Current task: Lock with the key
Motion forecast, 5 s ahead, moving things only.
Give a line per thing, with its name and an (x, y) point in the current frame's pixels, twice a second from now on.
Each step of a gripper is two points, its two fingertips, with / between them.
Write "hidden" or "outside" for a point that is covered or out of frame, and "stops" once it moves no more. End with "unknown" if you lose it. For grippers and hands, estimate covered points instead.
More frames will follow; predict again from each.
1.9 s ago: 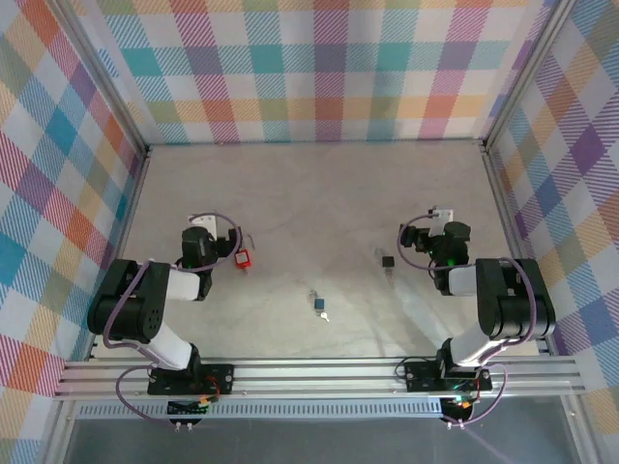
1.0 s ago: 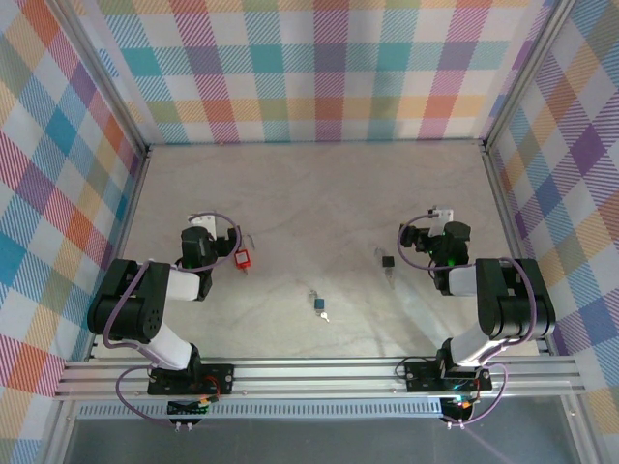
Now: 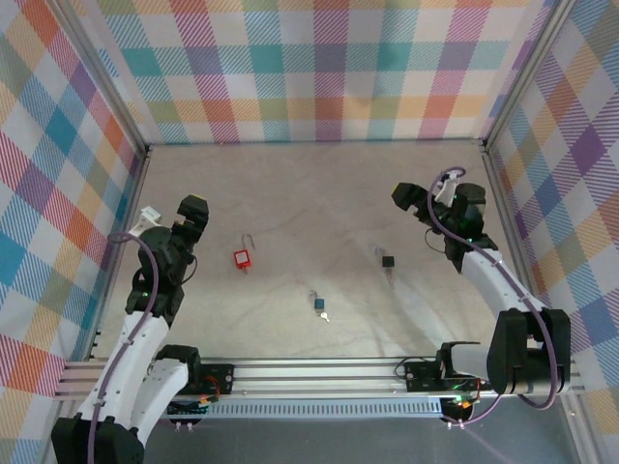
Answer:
robot's left gripper: (185, 224)/(197, 199) (209, 253)/(235, 227) (218, 260)/(251, 243) (228, 262)/(254, 250) (231, 269)/(255, 257) (224, 262)/(250, 248) (171, 250)/(200, 228) (140, 257)/(169, 231) (131, 267)/(161, 239) stops
robot's right gripper: (396, 188)/(416, 200) (372, 205)/(397, 214) (351, 230)/(379, 231) (336, 252)/(365, 248) (325, 267)/(354, 259) (309, 282)/(338, 272) (253, 269)/(284, 258) (235, 259)/(259, 251) (233, 266)/(256, 258) (234, 268)/(255, 260) (238, 266)/(254, 259)

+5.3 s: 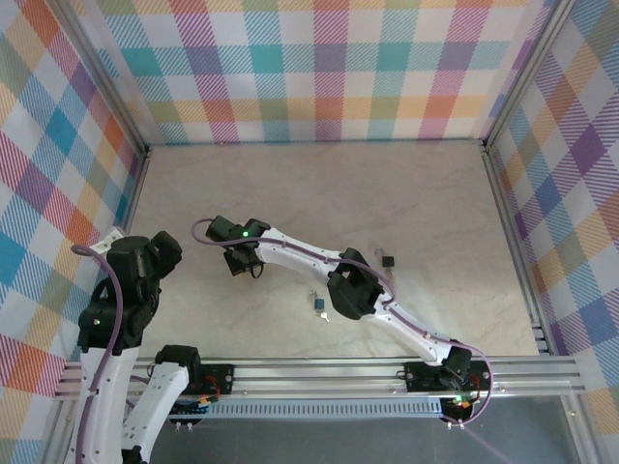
red padlock: hidden hidden hidden (287, 256) (291, 271) (289, 275) (287, 279) (283, 282) (282, 286) (279, 290) (275, 293)
robot's left gripper: (130, 267)/(161, 241) (131, 267)/(163, 240) (152, 259)/(184, 235) (202, 227)/(224, 208) (241, 223)/(247, 201) (250, 218)/(244, 205) (259, 246)/(260, 240) (261, 266)/(263, 263) (263, 272)/(264, 271) (263, 279)/(264, 280) (260, 287)/(261, 287)
robot's right gripper: (240, 265)/(255, 258) (244, 263)/(253, 257) (263, 265)/(272, 258) (299, 268)/(304, 259) (302, 286)/(301, 278) (302, 291)/(299, 284) (302, 294)/(298, 288) (298, 297)/(294, 292) (297, 301)/(292, 297) (292, 298)/(288, 294) (288, 303)/(286, 297)

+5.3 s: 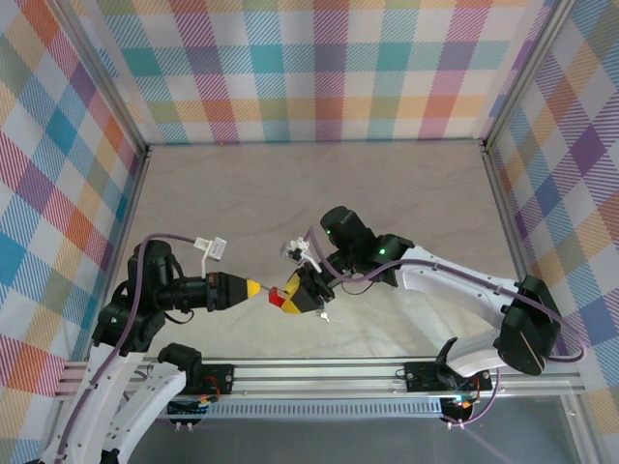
robot's left gripper: (260, 287)/(260, 287) (258, 288)/(259, 288) (258, 291)/(258, 291) (257, 292)/(258, 292) (243, 281)/(256, 282) (241, 277)/(252, 272) (245, 274)/(253, 268) (250, 274)/(256, 270) (252, 275)/(255, 274) (255, 275)/(255, 275) (263, 276)/(263, 276)

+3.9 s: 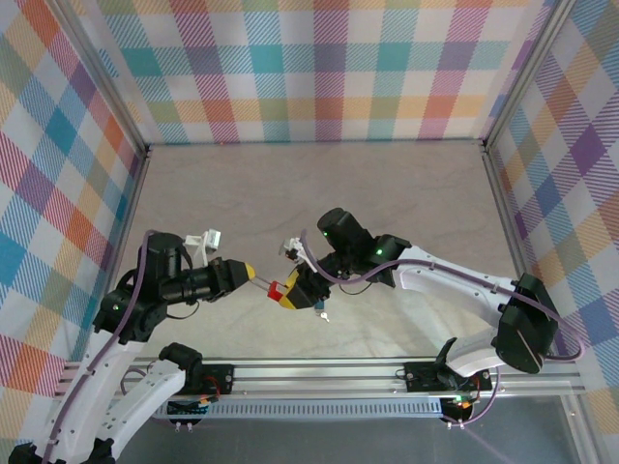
red padlock: (272, 288) (274, 287) (276, 286) (275, 283) (270, 276) (268, 268) stops
robot's left gripper: (252, 275)/(255, 273) (254, 275)/(254, 275) (262, 276)/(262, 276) (267, 268)/(267, 268) (264, 271)/(276, 267) (243, 274)/(263, 270) (255, 267)/(268, 258) (262, 261)/(271, 254) (259, 273)/(274, 265) (264, 272)/(273, 267) (267, 271)/(271, 269)
robot's right gripper: (282, 303)/(283, 294) (284, 302)/(285, 294) (284, 301)/(286, 293) (285, 298)/(288, 290) (275, 290)/(277, 281) (273, 281)/(276, 271) stops

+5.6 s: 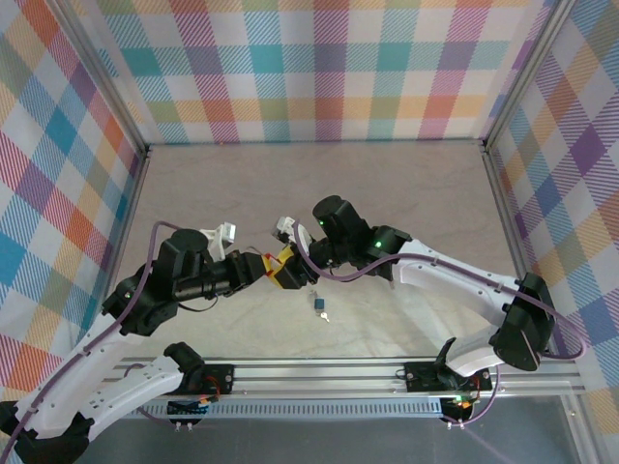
red padlock: (269, 263) (271, 254) (273, 245) (275, 241) stops
robot's left gripper: (265, 269)/(269, 266) (260, 261)/(263, 259) (269, 248)/(272, 247) (273, 246)/(275, 244) (275, 247)/(278, 245) (273, 246)/(274, 243) stops
robot's right gripper: (271, 278)/(275, 266) (283, 277)/(295, 246) (299, 272)/(306, 256) (294, 265)/(299, 254) (295, 259)/(301, 248) (298, 257)/(303, 245) (296, 253)/(302, 242) (294, 252)/(298, 244) (294, 249)/(297, 242) stops

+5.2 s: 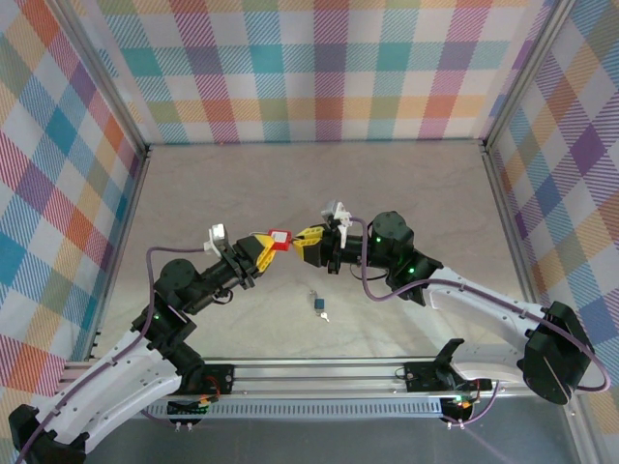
red padlock: (275, 239) (279, 238) (280, 236) (280, 235) (279, 234) (279, 243) (277, 250) (270, 257) (269, 251) stops
red padlock's key: (294, 241) (297, 240) (299, 238) (298, 237) (298, 237) (298, 245) (296, 251) (290, 258) (288, 256) stops
robot's left gripper: (274, 245)/(273, 241) (278, 243)/(277, 240) (281, 242)/(280, 239) (273, 254)/(273, 254) (269, 261)/(269, 261) (251, 242)/(257, 245) (263, 264)/(272, 247) (274, 266)/(279, 246) (276, 257)/(277, 253) stops
robot's right gripper: (294, 245)/(296, 239) (295, 242)/(295, 241) (297, 240)/(297, 239) (294, 244)/(294, 243) (297, 238)/(297, 237) (298, 245)/(298, 245) (296, 254)/(296, 253) (288, 259)/(288, 259) (286, 258)/(286, 257) (284, 257)/(284, 257) (286, 251)/(286, 251)

